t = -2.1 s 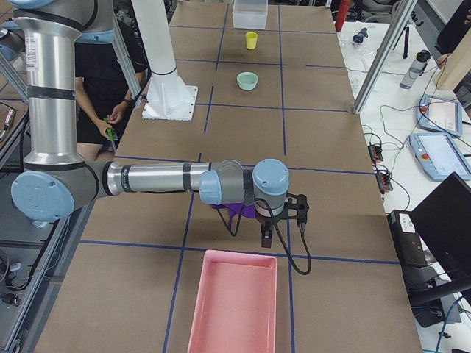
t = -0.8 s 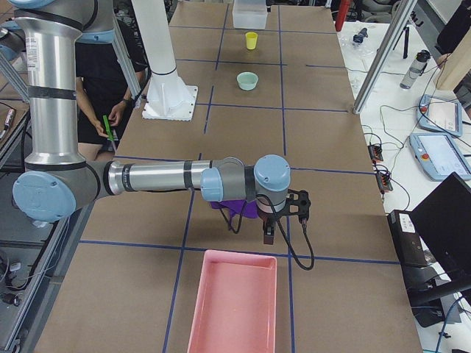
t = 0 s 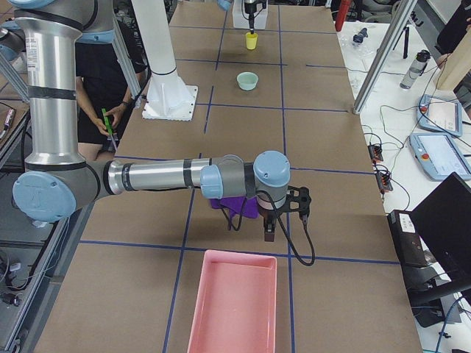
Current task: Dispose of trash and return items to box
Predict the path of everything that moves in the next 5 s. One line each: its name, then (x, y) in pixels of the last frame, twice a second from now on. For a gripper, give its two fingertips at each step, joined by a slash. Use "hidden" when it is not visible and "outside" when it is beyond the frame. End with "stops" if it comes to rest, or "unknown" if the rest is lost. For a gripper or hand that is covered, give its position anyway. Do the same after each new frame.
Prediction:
purple cloth: (235, 201) (235, 201) (235, 201) (235, 201) (235, 201) (235, 201) (235, 201) (235, 201) (235, 201) (236, 193) (237, 183)
yellow cup: (251, 40) (251, 40) (251, 40) (251, 40) (250, 35) (255, 25) (263, 13) (271, 1) hidden hidden hidden
robot's left gripper: (252, 32)/(252, 37) (251, 34)/(251, 39) (252, 38)/(251, 40) (251, 39)/(251, 39) (248, 35)/(248, 35) (253, 25)/(253, 25) (260, 14)/(260, 14) outside outside stops
robot's right gripper: (271, 211)/(270, 237) (271, 211)/(270, 237) (271, 211)/(270, 237) (271, 209)/(271, 234) (274, 200)/(275, 225) (270, 188)/(269, 211) (257, 179)/(255, 199) (239, 171)/(238, 189) (232, 172)/(231, 188) (229, 182)/(228, 188) (228, 180)/(228, 181)

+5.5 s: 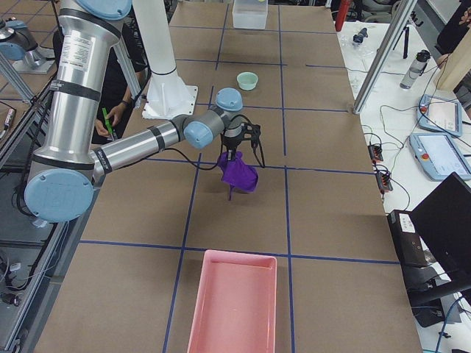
purple cloth: (238, 173) (244, 166) (250, 159) (257, 155) (260, 154) (261, 170) (262, 188) (254, 235) (249, 272) (244, 302) (241, 305)
yellow cup: hidden hidden (248, 6) (247, 12) (247, 16) stops
robot's left gripper: outside (251, 1)/(251, 1) (248, 7)/(248, 8) (247, 14)/(247, 14) (251, 12)/(248, 16) (259, 4)/(254, 9) outside (270, 7)/(268, 13) (262, 27)/(262, 32) (257, 36)/(257, 41) (249, 49)/(250, 54)
robot's right gripper: (233, 159)/(233, 160) (240, 149)/(240, 151) (244, 146)/(243, 147) (250, 141)/(250, 142) (253, 138)/(253, 140) (255, 142)/(255, 143) (255, 171)/(256, 172) (249, 219)/(249, 221) (239, 261)/(240, 263) (241, 285)/(243, 295) (248, 259)/(250, 287)

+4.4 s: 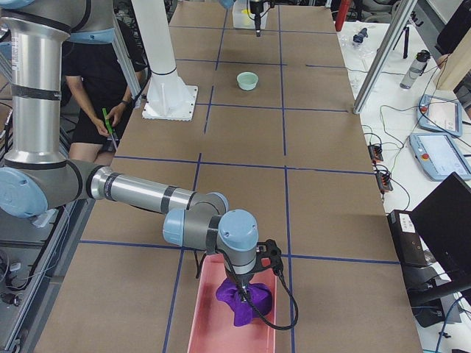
purple cloth: (244, 302) (242, 304) (240, 307) stops
mint green bowl: (247, 81) (247, 81) (247, 81) (247, 81) (247, 81) (247, 81) (249, 72) (255, 61) (264, 47) (270, 32) (272, 17)
robot's left gripper: (258, 35)/(258, 39) (251, 46)/(251, 51) (244, 62)/(246, 67) (245, 70)/(247, 76) (245, 74)/(247, 79) (246, 78)/(246, 79) (246, 73)/(246, 74) (255, 57)/(255, 58) (263, 46)/(263, 47) (272, 28)/(272, 28) (279, 6)/(279, 6)
robot's right gripper: (241, 286)/(242, 291) (245, 265)/(248, 290) (256, 239)/(257, 268) (263, 216)/(262, 242) (264, 212)/(263, 238) (264, 210)/(264, 236) (262, 204)/(262, 230) (256, 213)/(255, 240) (255, 221)/(253, 248) stops

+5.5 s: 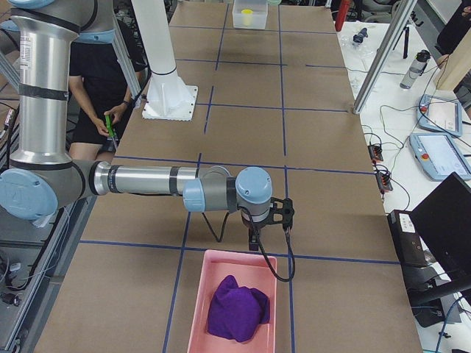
mint green bowl: (274, 1) (262, 1) (254, 2) (253, 6) stops

